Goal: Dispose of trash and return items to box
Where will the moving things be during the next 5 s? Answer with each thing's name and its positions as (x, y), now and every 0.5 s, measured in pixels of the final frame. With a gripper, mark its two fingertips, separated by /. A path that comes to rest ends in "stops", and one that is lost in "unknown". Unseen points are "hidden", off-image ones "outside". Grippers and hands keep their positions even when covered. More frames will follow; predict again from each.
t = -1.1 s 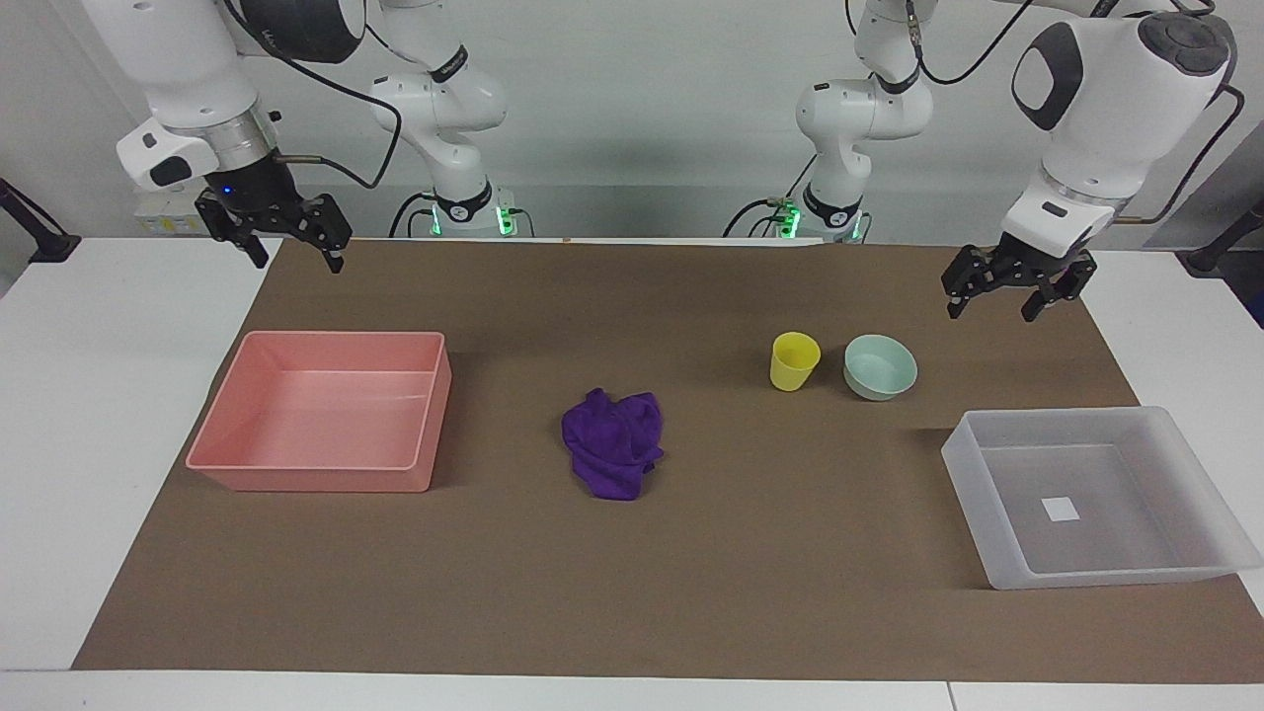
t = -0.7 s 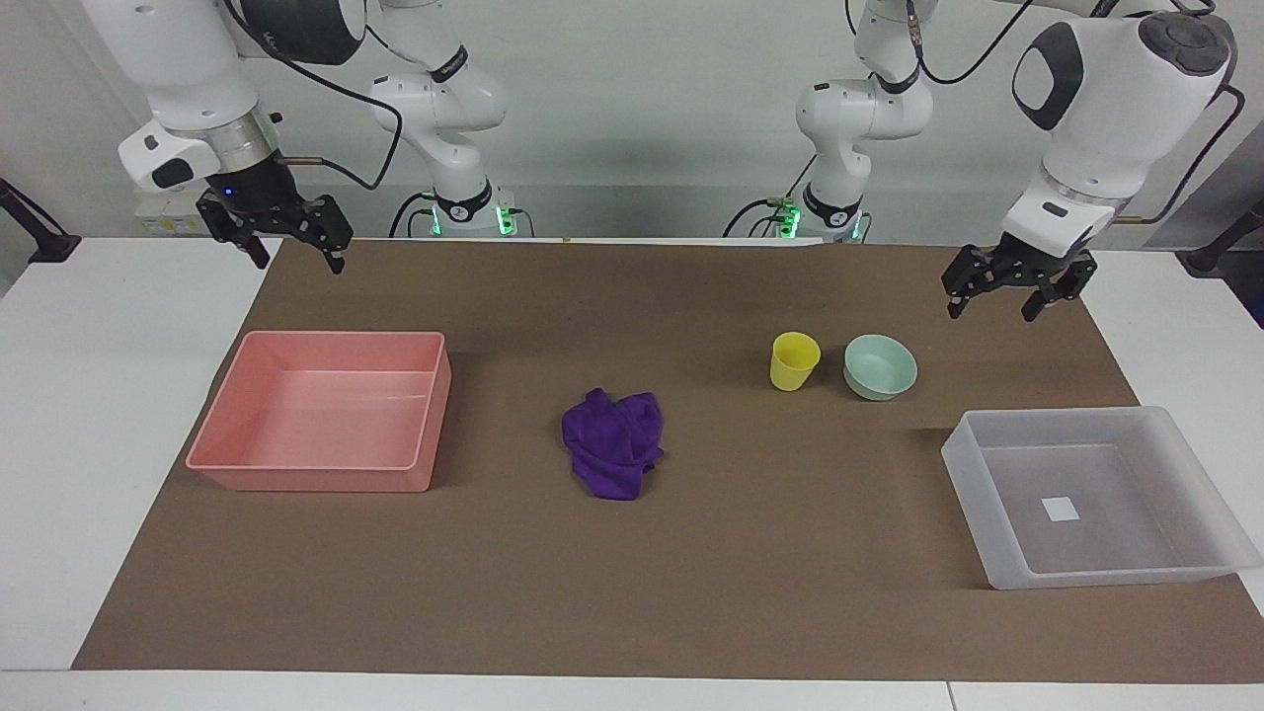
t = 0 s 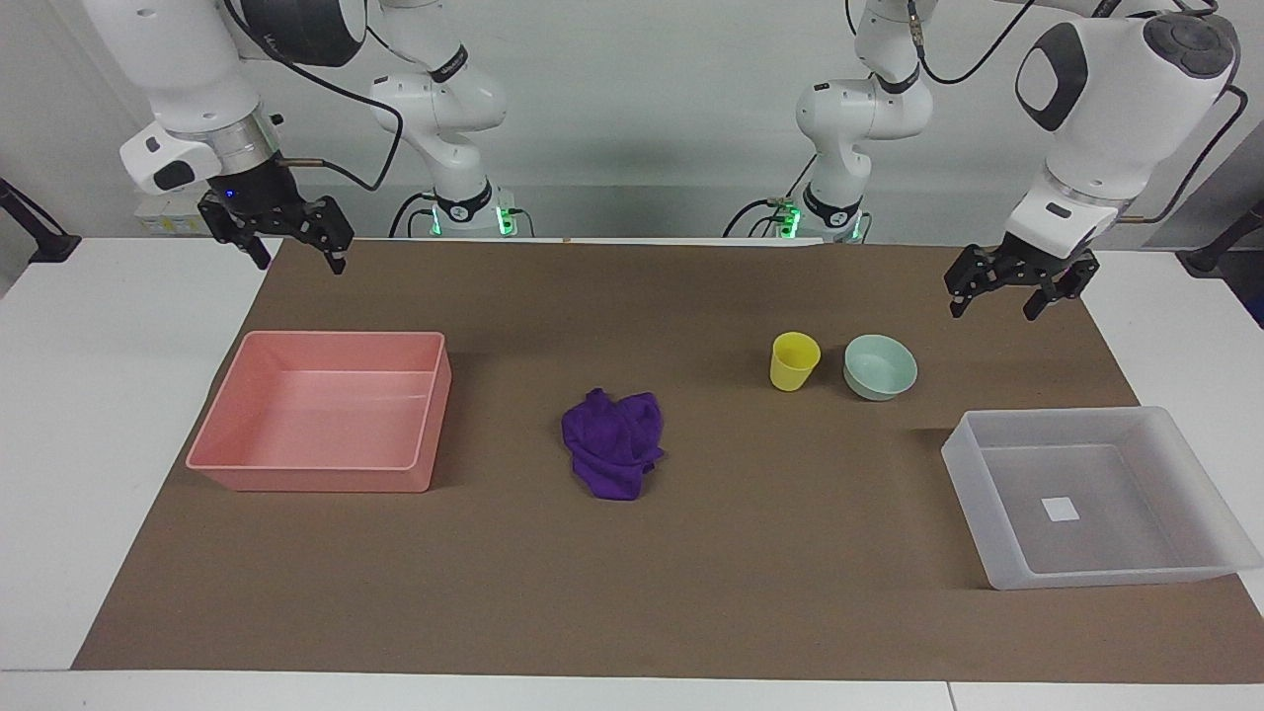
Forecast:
pale green bowl: (881, 367) (881, 367) (881, 367) (881, 367) (881, 367) (884, 365) (924, 365) (1024, 376) (1065, 458) (1065, 491) (1051, 510)
robot's left gripper: (962, 295)/(1021, 293) (922, 325)/(973, 323) (896, 351)/(944, 349) (884, 366)/(930, 364) (894, 371)/(908, 370) (909, 368)/(910, 368) (963, 345)/(964, 344) (1047, 371)/(1049, 371) (1095, 468)/(1096, 468) (1076, 495)/(1078, 494) (1074, 505)/(1108, 492)
robot's right gripper: (267, 264)/(337, 269) (268, 265)/(337, 269) (269, 266)/(338, 270) (269, 266)/(338, 270) (269, 266)/(338, 270) (269, 266)/(338, 270) (301, 284)/(372, 285) (454, 390)/(518, 391) (561, 449)/(618, 445) (587, 461)/(636, 455) (605, 450)/(612, 449)

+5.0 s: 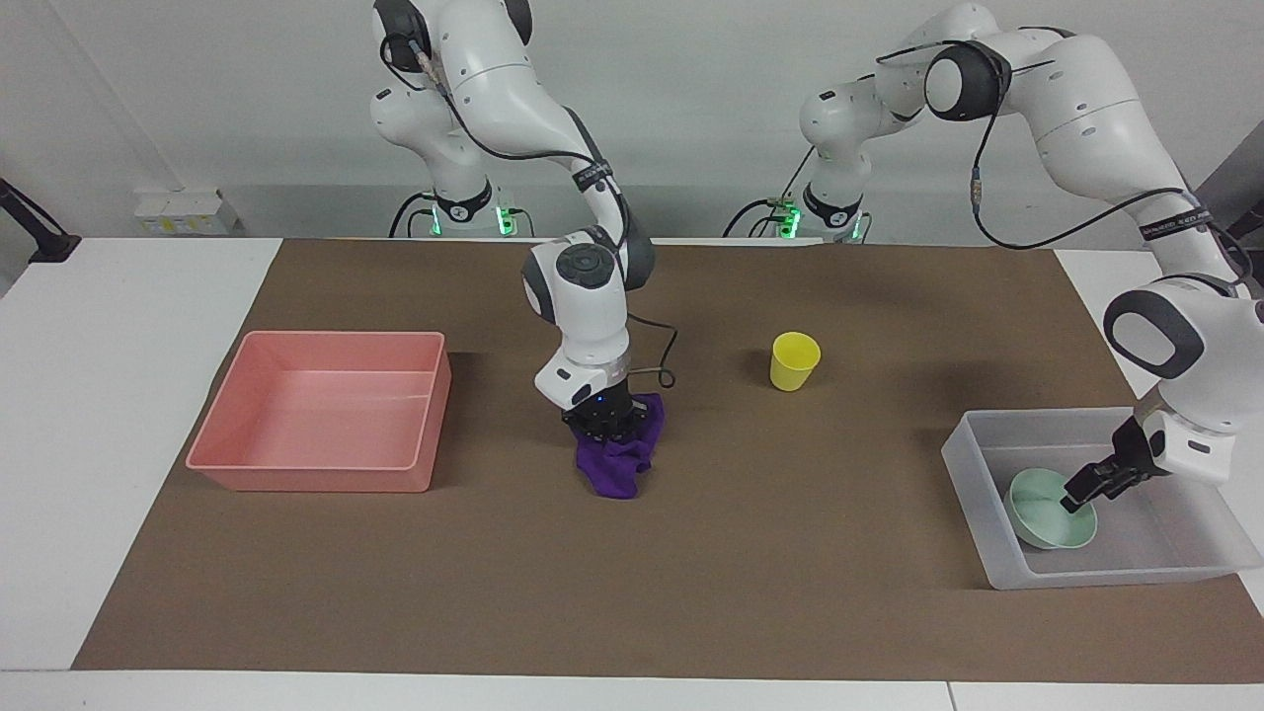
purple cloth: (616, 444) (616, 444) (481, 329) (361, 338) (288, 379) (326, 404) stops
yellow cup: (794, 361) (794, 361) (794, 361) (794, 361) (794, 361) (822, 350) (860, 340) (1057, 444) (1053, 495) stops
robot's left gripper: (1074, 504)/(1107, 492) (1050, 426)/(1104, 418) (896, 340)/(952, 337) (804, 348)/(854, 350) (803, 362)/(817, 363) (864, 347)/(866, 347) (1018, 355)/(1020, 355) (1094, 464)/(1095, 464) (1065, 492)/(1078, 489) (1093, 475)/(1145, 465) (1038, 340)/(1098, 333)
robot's right gripper: (605, 450)/(612, 450) (591, 394)/(594, 394) (465, 308)/(468, 309) (297, 320)/(301, 320) (276, 379)/(279, 379) (300, 394)/(315, 394) (273, 387)/(335, 390) (284, 344)/(348, 350) (246, 274)/(312, 282) (245, 261)/(310, 269) (250, 263)/(316, 270)

